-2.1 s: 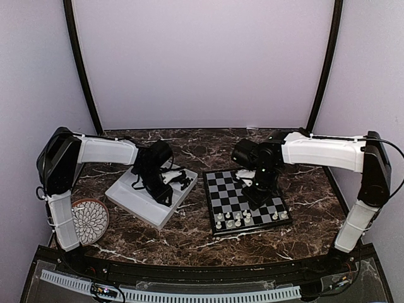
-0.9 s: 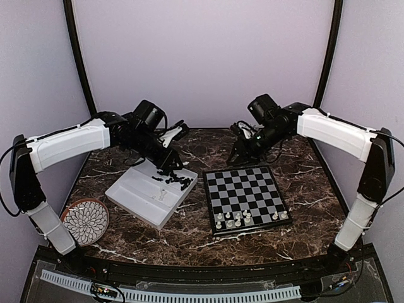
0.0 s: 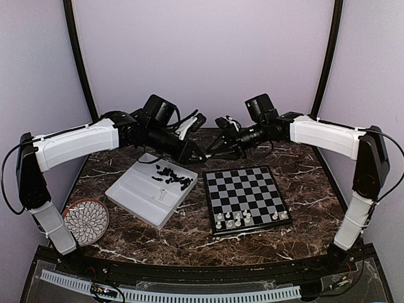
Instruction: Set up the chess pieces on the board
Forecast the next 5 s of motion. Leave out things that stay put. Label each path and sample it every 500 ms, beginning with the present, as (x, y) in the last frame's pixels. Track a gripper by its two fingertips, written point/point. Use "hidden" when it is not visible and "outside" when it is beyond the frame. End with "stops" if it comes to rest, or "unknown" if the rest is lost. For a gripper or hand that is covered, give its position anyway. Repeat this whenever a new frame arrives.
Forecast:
white chess bishop: (207, 156) (207, 157) (231, 178) (258, 202) (268, 215) (266, 218) stops
robot's left gripper: (203, 159)/(205, 161) (202, 160)/(207, 162) (179, 157)/(193, 161) (171, 157)/(185, 161) (170, 158)/(185, 162) (169, 158)/(184, 161) (169, 158)/(184, 162) (152, 174)/(167, 177) (148, 189)/(161, 190) (158, 193)/(167, 193) (160, 193)/(166, 194)
robot's right gripper: (207, 153)/(210, 157) (209, 157)/(209, 158) (247, 171)/(249, 171) (275, 207)/(277, 206) (267, 212)/(269, 211) (267, 216)/(268, 215) (266, 216)/(270, 214) (261, 202)/(266, 199) stops

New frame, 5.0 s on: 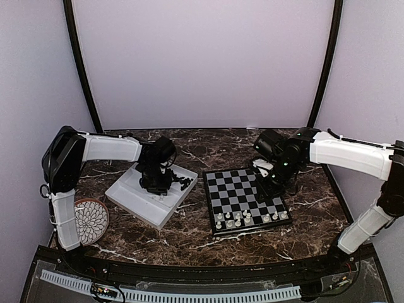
tall white chess piece: (162, 195) (158, 183) (169, 165) (179, 153) (179, 146) hidden hidden (234, 189) (253, 212) (257, 217) (256, 217)
robot's left gripper: (160, 193)/(166, 194) (158, 183)/(162, 183) (167, 161)/(171, 158) (178, 153)/(180, 148) (180, 147)/(182, 142) (182, 147)/(183, 142) (178, 153)/(184, 139) (162, 151)/(171, 141) (159, 151)/(169, 142) stops
robot's right gripper: (258, 201)/(264, 199) (251, 193)/(256, 191) (217, 152)/(224, 150) (182, 154)/(191, 151) (180, 152)/(187, 150) (182, 152)/(185, 150) (195, 152)/(198, 151) (242, 198)/(244, 197) (263, 216)/(265, 214) (262, 221)/(264, 220) (262, 221)/(264, 220)

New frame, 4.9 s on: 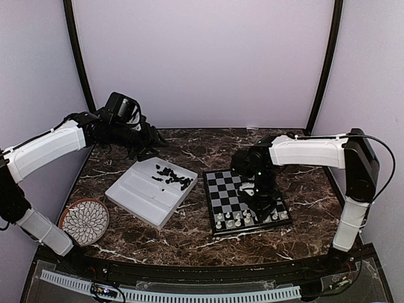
robot's left gripper: (158, 154)/(168, 145) (158, 154)/(167, 145) (158, 154)/(168, 145) (158, 154)/(167, 145) (155, 156)/(165, 148) (145, 179)/(154, 176) (153, 191)/(161, 188) (160, 189)/(167, 187) (158, 187)/(163, 186) (157, 189)/(162, 188) (157, 189)/(160, 188)
robot's right gripper: (262, 221)/(264, 219) (261, 222)/(263, 221) (259, 223)/(264, 220) (259, 222)/(264, 219) (253, 212)/(258, 209) (246, 196)/(252, 193) (246, 195)/(251, 192) (249, 198)/(254, 195) (248, 197)/(253, 194) stops

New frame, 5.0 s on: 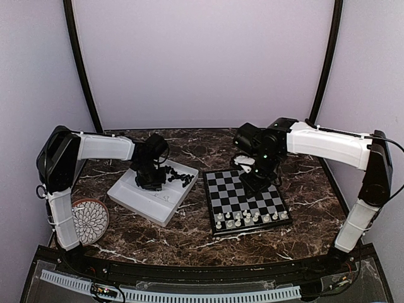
white chess pawn: (158, 189) hidden (210, 150) hidden hidden (220, 161) (236, 199) (239, 211) stops
robot's left gripper: (157, 189)/(160, 189) (173, 152)/(176, 152) (205, 146)/(207, 148) (208, 149)/(210, 151) (208, 151)/(211, 154) (199, 155)/(207, 162) (185, 159)/(195, 164) (185, 168)/(194, 171) (190, 176)/(199, 178) (186, 180)/(195, 182) (185, 180)/(194, 182)
robot's right gripper: (247, 196)/(252, 194) (231, 152)/(237, 152) (211, 146)/(216, 152) (209, 145)/(211, 150) (211, 149)/(211, 150) (223, 157)/(223, 157) (251, 190)/(251, 190) (253, 186)/(256, 185) (242, 205)/(245, 203) (239, 208)/(242, 206) (238, 211)/(241, 209)

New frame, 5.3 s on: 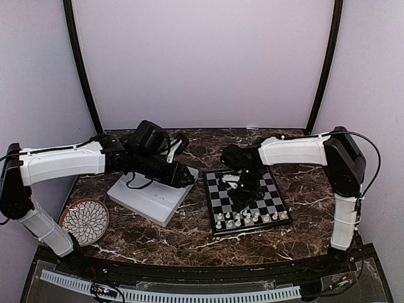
white chess pawn: (239, 211) (238, 205) (240, 167) hidden hidden hidden (223, 146) (225, 154) (225, 157) (231, 164) (253, 187)
robot's left gripper: (185, 180)/(194, 182) (185, 179)/(194, 181) (196, 168)/(204, 170) (230, 149)/(237, 151) (235, 143)/(239, 144) (236, 145)/(238, 146) (226, 158)/(228, 160) (227, 162)/(229, 165) (227, 163)/(229, 166) (217, 159)/(225, 167) (204, 161)/(214, 169)
robot's right gripper: (237, 211)/(240, 209) (234, 204)/(235, 203) (241, 160)/(242, 160) (232, 136)/(233, 136) (230, 133)/(231, 133) (231, 133)/(236, 134) (229, 137)/(235, 138) (225, 149)/(230, 152) (222, 153)/(225, 155) (234, 157)/(234, 157) (274, 195)/(275, 194)

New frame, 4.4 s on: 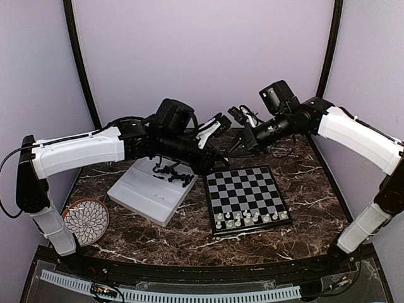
white chess pawn: (227, 159) (249, 183) (267, 205) (259, 209) (254, 211) stops
robot's left gripper: (222, 158)/(228, 166) (205, 161)/(214, 169) (202, 162)/(212, 169) (200, 163)/(210, 170) (198, 163)/(208, 169) (197, 165)/(208, 171) (197, 165)/(208, 171) (163, 177)/(175, 178) (161, 185)/(173, 186) (153, 192)/(165, 193) (156, 198)/(163, 198)
robot's right gripper: (225, 155)/(226, 155) (273, 189)/(273, 189) (268, 201)/(269, 200) (258, 206)/(259, 206) (253, 208)/(254, 208) (253, 209)/(255, 208) (253, 205)/(257, 204) (250, 176)/(255, 175) (241, 179)/(246, 177) (234, 185)/(239, 183) (234, 187)/(239, 185)

